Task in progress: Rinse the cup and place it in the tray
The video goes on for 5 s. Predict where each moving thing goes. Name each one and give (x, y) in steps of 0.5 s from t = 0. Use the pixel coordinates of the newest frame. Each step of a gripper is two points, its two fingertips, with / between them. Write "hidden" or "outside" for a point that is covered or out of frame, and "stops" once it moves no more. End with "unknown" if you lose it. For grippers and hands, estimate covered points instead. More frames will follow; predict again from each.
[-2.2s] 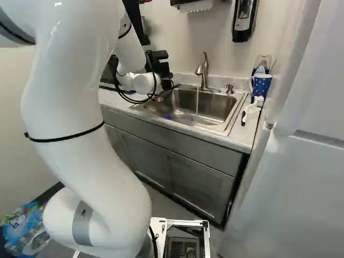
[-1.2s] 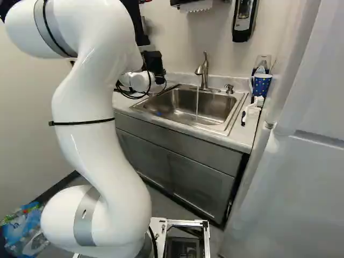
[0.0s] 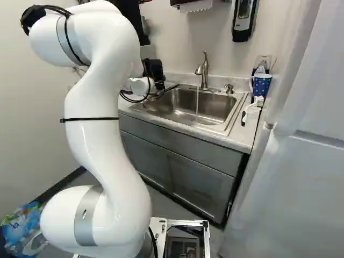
black robot gripper: (152, 76)/(164, 78) (152, 76)/(164, 78) (150, 76)/(167, 80) (146, 74)/(169, 78) (144, 70)/(169, 73) (143, 65)/(168, 68) (143, 60)/(168, 62) (145, 55)/(170, 57) (148, 50)/(173, 52) (151, 47)/(177, 49) (157, 45)/(182, 47)

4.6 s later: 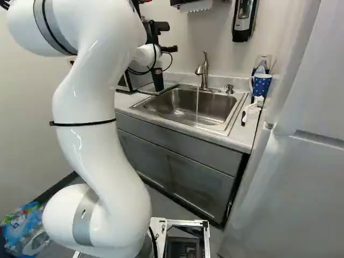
black robot gripper: (152, 47)/(177, 48) (159, 45)/(184, 46) (165, 42)/(190, 44) (172, 40)/(196, 41) (179, 41)/(203, 42) (183, 43)/(206, 44) (184, 46)/(207, 47) (183, 47)/(206, 49) (182, 49)/(206, 51) (181, 51)/(206, 53) (184, 52)/(210, 55)

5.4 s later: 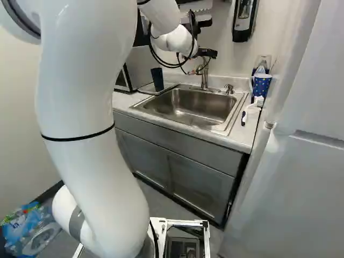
dark plastic cup: (158, 80) (158, 80) (158, 80) (158, 80) (159, 79) (161, 79) (167, 78) (178, 77) (189, 75) (178, 74) (168, 73)
metal faucet handle: (204, 60) (204, 60) (204, 60) (204, 60) (205, 59) (207, 59) (213, 58) (226, 57) (235, 55) (220, 55) (205, 55)
black robot gripper: (188, 53)/(216, 56) (186, 60)/(216, 64) (181, 70)/(213, 76) (175, 80)/(208, 86) (172, 84)/(206, 90) stops

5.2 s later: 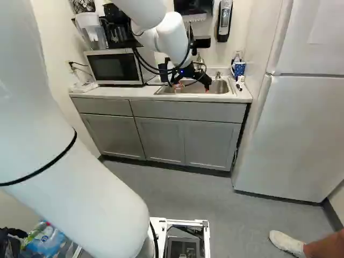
black robot gripper: (173, 84)/(207, 91) (171, 86)/(206, 92) (170, 87)/(205, 93) (168, 90)/(202, 96) (164, 94)/(198, 99) (157, 101)/(190, 105) (149, 109)/(183, 113) (144, 114)/(178, 119) (139, 119)/(174, 123) stops

